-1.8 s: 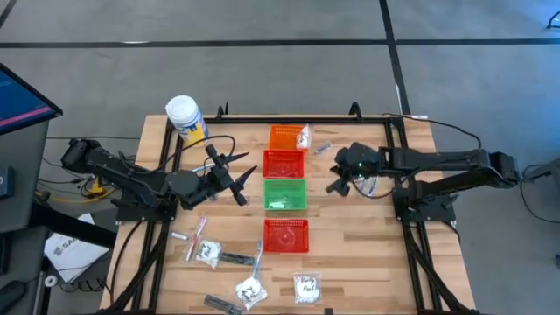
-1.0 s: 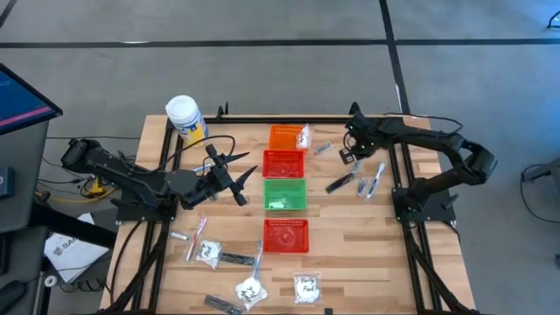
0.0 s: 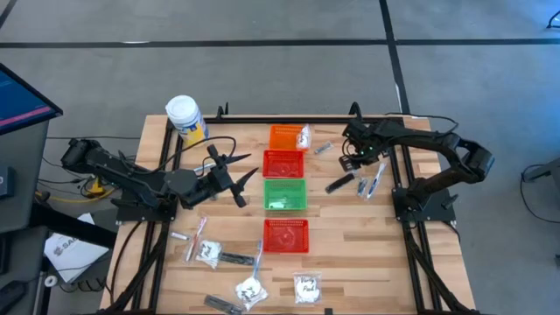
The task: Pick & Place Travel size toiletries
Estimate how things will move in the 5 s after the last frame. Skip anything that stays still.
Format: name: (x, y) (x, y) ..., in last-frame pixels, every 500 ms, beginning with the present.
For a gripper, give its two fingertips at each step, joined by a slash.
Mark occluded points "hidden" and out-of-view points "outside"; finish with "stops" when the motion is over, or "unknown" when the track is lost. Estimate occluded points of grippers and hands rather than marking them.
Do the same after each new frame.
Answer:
small white toothpaste tube: (356, 170) (353, 171) (352, 171) (350, 171) (349, 171) (349, 171) (349, 171) (348, 171) (347, 176) (347, 179) hidden
robot's right gripper: (354, 167)/(361, 164) (351, 171)/(359, 168) (348, 173)/(355, 169) (346, 169)/(353, 165) (345, 165)/(352, 162) (347, 164)/(350, 162) (349, 164)/(351, 163) (351, 164)/(352, 164) (347, 158)/(347, 158) (347, 175)/(348, 173) (339, 186)/(351, 179)

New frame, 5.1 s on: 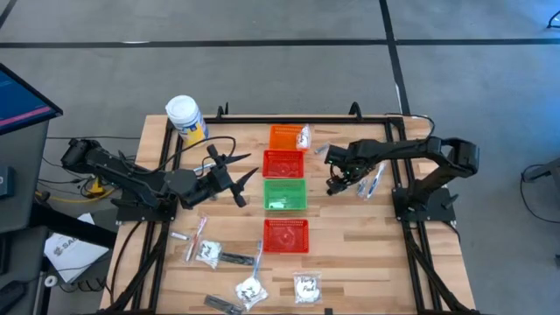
robot's left gripper: (252, 154)/(258, 166) (252, 154)/(259, 166) (252, 154)/(258, 166) (252, 154)/(258, 166) (252, 154)/(258, 166) (252, 154)/(258, 166) (252, 154)/(258, 166) (243, 147)/(251, 158) (243, 174)/(246, 189) stops
robot's right gripper: (340, 187)/(352, 180) (342, 189)/(351, 183) (346, 187)/(348, 186) (346, 188)/(348, 186) (336, 187)/(338, 185) (320, 198)/(321, 196) (303, 223)/(303, 220) (295, 234)/(295, 230) (296, 239)/(296, 236) stops

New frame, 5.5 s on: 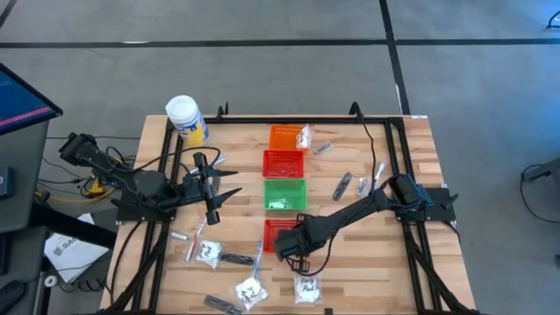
robot's right gripper: (298, 246)/(299, 243) (298, 247)/(298, 241) (294, 242)/(295, 231) (297, 233)/(297, 224) (301, 218)/(302, 210) (310, 213)/(310, 205) (318, 219)/(319, 209) (328, 216)/(330, 207) (336, 206)/(339, 198) (340, 194)/(344, 187) (337, 190)/(341, 183)

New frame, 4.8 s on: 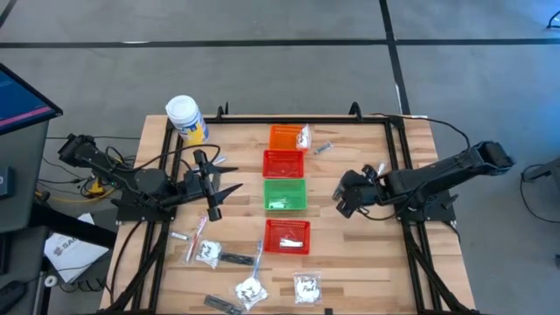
robot's right gripper: (339, 190)/(343, 184) (345, 185)/(350, 180) (342, 189)/(348, 184) (359, 188)/(364, 185) (374, 189)/(378, 188) (373, 187)/(377, 185) (375, 187)/(379, 186) (374, 183)/(381, 182) (367, 188)/(379, 185) (365, 187)/(377, 184) (369, 187)/(382, 185)

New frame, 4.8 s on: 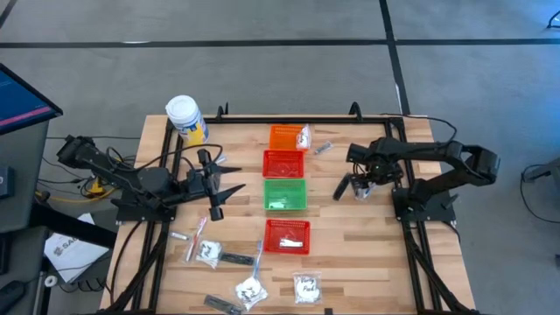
wrapped blue and white toothbrush: (372, 181) (369, 180) (368, 179) (368, 179) (346, 165) (325, 155) (311, 161) (297, 167) (287, 171) stops
robot's left gripper: (242, 169)/(246, 183) (242, 169)/(246, 183) (242, 169)/(246, 183) (242, 169)/(246, 183) (242, 169)/(246, 183) (258, 171)/(259, 185) (275, 171)/(275, 184) (275, 165)/(276, 184) (277, 165)/(278, 186) (288, 161)/(290, 181) (290, 171)/(290, 177)
robot's right gripper: (368, 187)/(380, 184) (364, 183)/(377, 181) (368, 185)/(372, 185) (369, 183)/(369, 182) (355, 163)/(355, 163) (325, 165)/(325, 165) (299, 188)/(299, 188) (290, 183)/(290, 183) (289, 177)/(289, 177) (284, 183)/(284, 183) (285, 181)/(285, 181)

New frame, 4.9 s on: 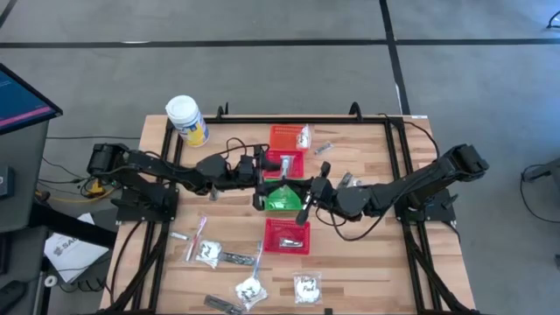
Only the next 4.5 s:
wrapped blue and white toothbrush: (285, 171) (281, 171) (272, 167) (274, 163) (281, 162) (280, 160) (277, 162) (280, 161) stops
robot's left gripper: (290, 168)/(290, 180) (286, 174)/(286, 175) (271, 168)/(271, 169) (270, 162)/(271, 163) (275, 162)/(276, 163) (279, 161)/(279, 161) (273, 163)/(274, 164) (279, 162)/(279, 163) stops
robot's right gripper: (285, 181)/(285, 181) (292, 202)/(295, 195) (315, 205)/(318, 196) (319, 223)/(320, 213) (334, 231)/(332, 222) stops

